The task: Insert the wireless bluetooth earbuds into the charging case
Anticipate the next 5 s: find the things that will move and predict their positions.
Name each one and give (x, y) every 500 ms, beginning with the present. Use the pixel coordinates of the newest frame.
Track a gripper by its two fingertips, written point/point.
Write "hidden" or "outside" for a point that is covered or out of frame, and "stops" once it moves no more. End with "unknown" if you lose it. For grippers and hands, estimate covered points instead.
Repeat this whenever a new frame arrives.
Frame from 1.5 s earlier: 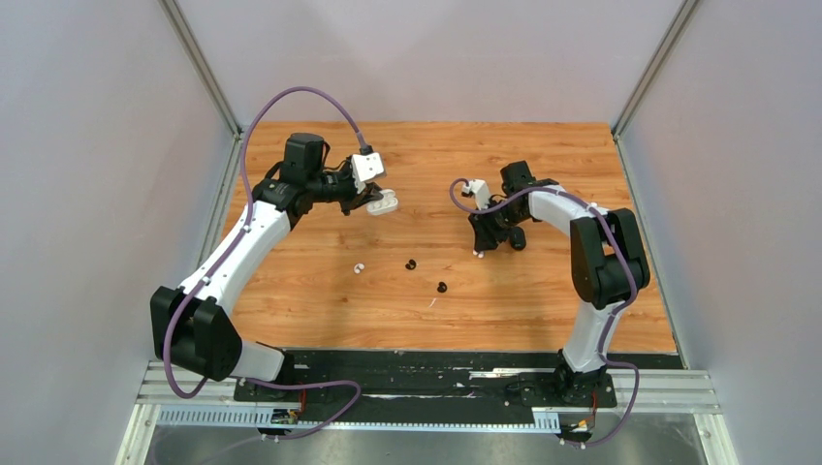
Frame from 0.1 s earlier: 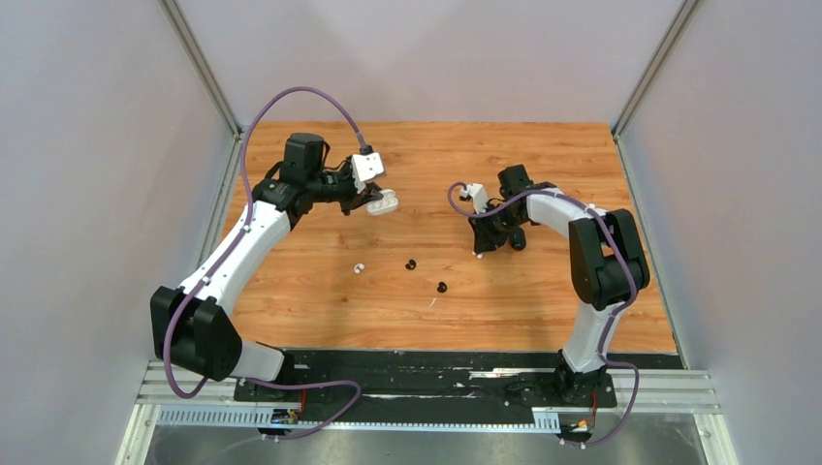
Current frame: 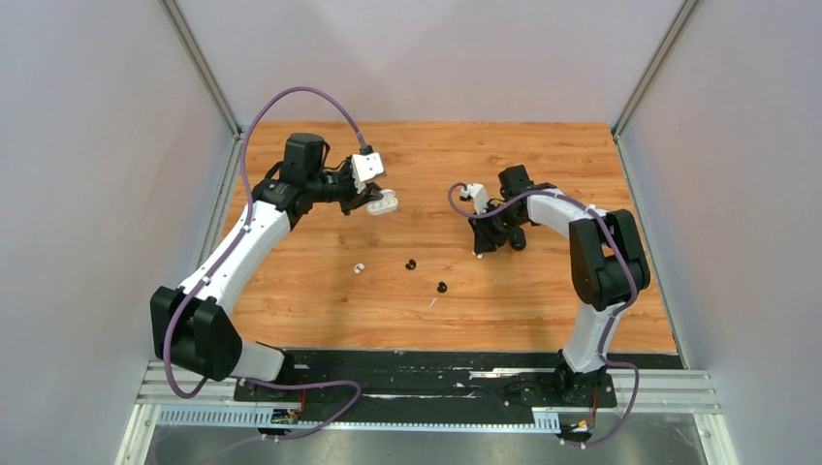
white charging case: (383, 202) (383, 202) (383, 202) (383, 203) (383, 203) (383, 204) (383, 204) (383, 205) (388, 208) (412, 211) (417, 206)
white earbud: (479, 254) (479, 254) (479, 254) hidden hidden hidden hidden (478, 254) (470, 236) (441, 170) (435, 179)
robot's left gripper: (382, 192)/(383, 196) (382, 192)/(383, 195) (382, 193)/(383, 196) (383, 193)/(384, 196) (383, 194)/(384, 197) (383, 194)/(384, 197) (383, 194)/(384, 198) (383, 196)/(384, 199) (387, 198)/(388, 201) (417, 202)/(418, 205) (424, 191)/(425, 195)
robot's right gripper: (475, 252)/(478, 248) (474, 255)/(477, 250) (475, 253)/(477, 250) (473, 254)/(474, 251) (473, 256)/(476, 251) (475, 259)/(478, 253) (475, 258)/(478, 253) (475, 254)/(476, 252) (471, 231)/(471, 230) (440, 171)/(440, 169) (431, 187)/(431, 186)

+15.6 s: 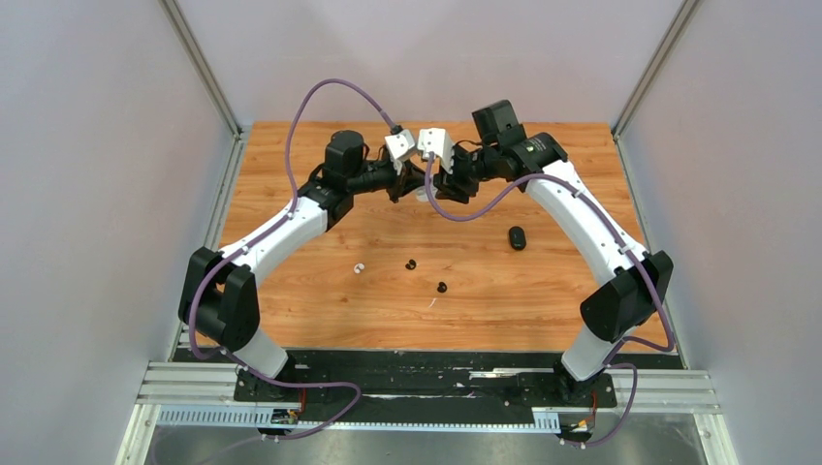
white charging case: (430, 191) (430, 189) (429, 189) (428, 191) (424, 192) (385, 194) (347, 196) (317, 201) (306, 204) stops
white earbud: hidden (435, 191) (434, 192) (433, 194) (429, 194) (391, 194) (352, 194) (322, 198) (311, 201) stops
robot's left gripper: (429, 178)/(430, 180) (430, 177)/(431, 179) (430, 176)/(431, 178) (429, 181)/(429, 183) (429, 181)/(429, 183) (411, 179)/(412, 181) (336, 180)/(338, 182) (305, 194)/(307, 195) (293, 194)/(296, 195) (296, 203)/(298, 203) (297, 203)/(299, 203)
robot's right gripper: (437, 197)/(438, 181) (444, 186)/(448, 172) (437, 188)/(442, 173) (437, 188)/(442, 174) (437, 188)/(438, 179) (444, 181)/(448, 172) (408, 220)/(409, 211) (373, 241)/(372, 232) (357, 259)/(356, 251) stops

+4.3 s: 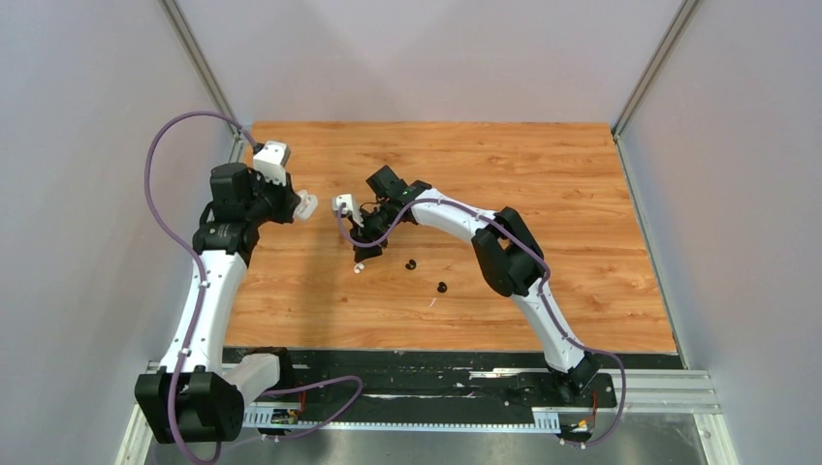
white charging case: (306, 206) (307, 208) (308, 210) (310, 210) (311, 210) (312, 212) (312, 212) (313, 212) (319, 199) (334, 185) (338, 182)
white earbud: (311, 203) (312, 205) (313, 207) (315, 207) (316, 208) (317, 209) (317, 209) (318, 209) (324, 196) (339, 183) (343, 181)
white earbud: (358, 267) (358, 268) (358, 269) (360, 272) (358, 271) (356, 271) (355, 271) (354, 271) (403, 252) (449, 260) (462, 275)
robot's left gripper: (295, 197)/(297, 198) (297, 202)/(299, 203) (298, 203)/(300, 203) (301, 201)/(303, 201) (302, 201)/(304, 202) (303, 203)/(305, 204) (304, 203)/(306, 204) (304, 203)/(306, 204) (309, 195)/(312, 196) (326, 170)/(328, 171) (332, 174)/(334, 175)
robot's right gripper: (357, 260)/(356, 251) (360, 263)/(358, 254) (360, 265)/(358, 257) (363, 270)/(362, 261) (363, 271)/(361, 264) (359, 270)/(357, 263) (358, 269)/(356, 262) (357, 272)/(356, 267) (394, 258)/(395, 255) (460, 264)/(462, 263) (459, 257)/(470, 252)

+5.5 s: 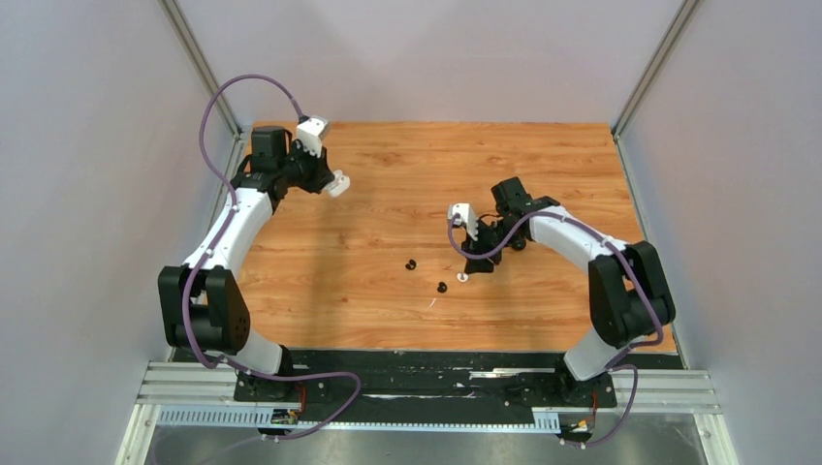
white charging case: (337, 184) (339, 181) (339, 182) (339, 184) (340, 183) (345, 182) (387, 186) (423, 195) stops
white earbud: (342, 182) (344, 180) (344, 181) (344, 182) (345, 182) (350, 181) (393, 186) (428, 199) hidden (426, 202) (425, 202)
white earbud: (462, 276) hidden hidden hidden hidden (457, 244) (440, 209) (425, 194) (409, 204) (410, 195) (410, 196)
robot's left gripper: (331, 175)/(333, 176) (333, 173)/(335, 173) (332, 175)/(334, 175) (332, 175)/(334, 176) (332, 175)/(334, 176) (334, 174)/(336, 175) (385, 173)/(386, 174) (423, 183)/(424, 185) stops
robot's right gripper: (466, 271)/(467, 259) (464, 287)/(461, 275) (461, 286)/(459, 276) (463, 287)/(462, 276) (461, 279)/(460, 272) (462, 272)/(462, 271) (442, 193)/(442, 192) (426, 197)/(426, 196) (411, 206)/(411, 205) (412, 194)/(412, 192) (413, 197)/(413, 196)

